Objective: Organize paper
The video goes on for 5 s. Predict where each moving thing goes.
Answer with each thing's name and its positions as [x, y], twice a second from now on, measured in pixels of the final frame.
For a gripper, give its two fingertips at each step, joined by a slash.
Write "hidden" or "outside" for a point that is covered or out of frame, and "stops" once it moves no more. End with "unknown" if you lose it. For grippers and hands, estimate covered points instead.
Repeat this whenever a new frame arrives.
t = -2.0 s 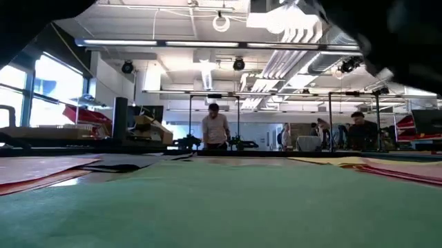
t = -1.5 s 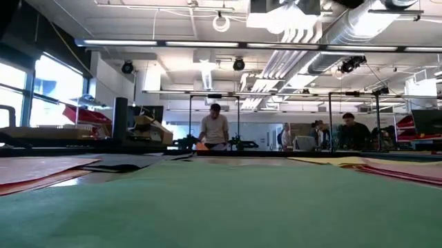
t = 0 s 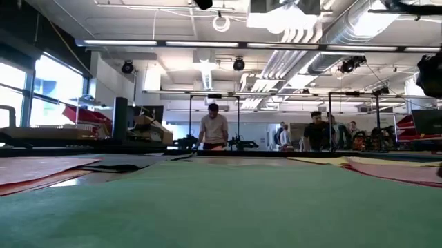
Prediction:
black paper sheets: [128, 162] [128, 162] [128, 162] [128, 162] [128, 162] [128, 162] [128, 162] [130, 161] [135, 160] [155, 157] [192, 152]
left gripper: [203, 9]/[209, 7] [204, 37]/[210, 34] [205, 65]/[212, 60] [185, 71]/[191, 66] [140, 76]/[145, 72] [119, 123]/[123, 120] [119, 150]/[124, 148] [133, 160]/[137, 157] [145, 164]/[149, 161] [141, 163]/[145, 161] [126, 162]/[131, 159]
right gripper: [438, 174]/[441, 177] outside outside outside outside [273, 109]/[281, 118] [215, 126]/[227, 137] [196, 148]/[210, 156] [189, 154]/[202, 161] [203, 154]/[212, 157] [227, 146]/[233, 148]

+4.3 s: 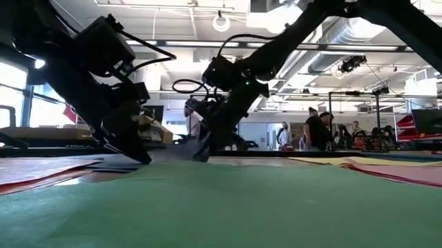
black paper sheets: [139, 158] [177, 154] [215, 150] [244, 143] [248, 132] [258, 132] [255, 143] [255, 148] [256, 149] [256, 136] [265, 118]
left gripper: [146, 164]/[151, 161] [132, 162]/[136, 160] [117, 161]/[122, 158] [116, 152]/[121, 150] [160, 130]/[166, 126] [183, 141]/[191, 135] [189, 161]/[198, 156] [189, 161]/[199, 156] [190, 161]/[199, 156] [194, 142]/[202, 137] [200, 136]/[207, 129]
right gripper: [194, 158]/[204, 161] [218, 149]/[225, 152] [241, 141]/[246, 142] [257, 128]/[261, 129] [257, 101]/[260, 103] [268, 102]/[271, 104] [272, 130]/[279, 132] [271, 143]/[289, 143] [268, 152]/[297, 150] [261, 132]/[280, 130] [260, 93]/[266, 95]

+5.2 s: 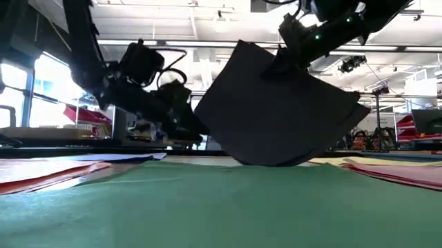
black paper sheets: [271, 109] [288, 111] [289, 113] [277, 117] [263, 116] [240, 94] [229, 86] [226, 89] [223, 91] [221, 91] [219, 90]
yellow paper stack: [359, 162] [359, 162] [358, 162] [355, 162] [349, 162] [333, 161] [326, 161] stops
left gripper: [202, 141]/[210, 132] [222, 143]/[227, 133] [223, 140]/[228, 130] [215, 124]/[218, 118] [208, 104]/[209, 101] [201, 63]/[202, 60] [195, 48]/[196, 44] [191, 49]/[191, 45] [186, 50]/[187, 47] [183, 54]/[183, 51] [183, 54]/[184, 50]
right gripper: [261, 75]/[264, 78] [261, 73]/[264, 76] [262, 77]/[265, 80] [261, 89]/[265, 91] [259, 92]/[263, 94] [252, 59]/[254, 61] [249, 47]/[251, 50] [249, 49]/[251, 52] [249, 52]/[251, 55] [246, 55]/[249, 58] [243, 56]/[246, 59]

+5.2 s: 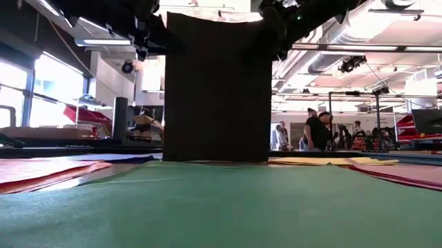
black paper sheets: [218, 90] [215, 90] [213, 91] [213, 85] [215, 85] [215, 86] [213, 87] [212, 89] [225, 102] [231, 127] [226, 142]
yellow paper stack: [328, 161] [328, 161] [328, 161] [329, 161] [333, 161] [343, 161] [347, 162] [351, 162] stops
left gripper: [184, 52]/[185, 49] [185, 52]/[186, 49] [186, 52]/[186, 48] [185, 45]/[186, 43] [185, 45]/[186, 42] [184, 46]/[185, 42] [184, 47]/[185, 44] [184, 49]/[184, 45] [194, 58]/[195, 55] [200, 102]/[201, 99] [197, 130]/[199, 127]
right gripper: [241, 55]/[245, 59] [279, 98]/[283, 101] [317, 141]/[321, 143] [342, 159]/[348, 162] [348, 158]/[354, 160] [354, 156]/[359, 157] [352, 157]/[358, 159] [349, 159]/[356, 161] [328, 140]/[333, 142] [317, 128]/[323, 130] [311, 126]/[316, 129]

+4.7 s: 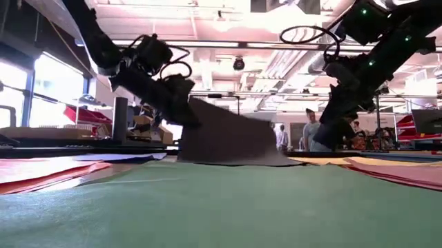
black paper sheets: [228, 138] [225, 145] [222, 152] [227, 156] [233, 160] [233, 160] [233, 160] [233, 160] [234, 160] [236, 160] [238, 160]
blue paper stack: [107, 158] [107, 158] [107, 158] [107, 158] [107, 158] [107, 158] [107, 158] [107, 158] [110, 158] [114, 158] [117, 158]
left gripper: [199, 127]/[200, 125] [196, 131]/[198, 128] [194, 135]/[196, 132] [181, 137]/[184, 135] [169, 144]/[173, 142] [170, 161]/[174, 159] [169, 156]/[173, 154] [128, 146]/[132, 145] [116, 133]/[121, 131] [115, 120]/[120, 117] [114, 106]/[118, 103]
right gripper: [319, 121]/[325, 124] [306, 129]/[311, 132] [292, 137]/[297, 140] [291, 147]/[296, 149] [292, 156]/[297, 158] [286, 161]/[291, 163] [286, 156]/[291, 157] [256, 148]/[262, 150] [242, 136]/[246, 139] [233, 124]/[237, 127] [224, 112]/[227, 115]

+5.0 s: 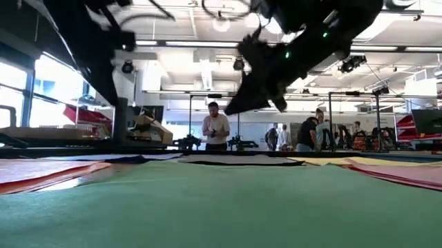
left gripper: [114, 106]/[118, 103] [91, 126]/[96, 123] [69, 145]/[74, 143] [46, 165]/[52, 163] [53, 164]/[58, 162] [66, 125]/[71, 123] [74, 102]/[79, 100] outside outside outside outside
right gripper: [224, 112]/[227, 115] outside outside outside [239, 17]/[243, 19] outside outside [98, 157]/[105, 160] [109, 172]/[114, 174] [107, 172]/[112, 175] [104, 172]/[109, 175]

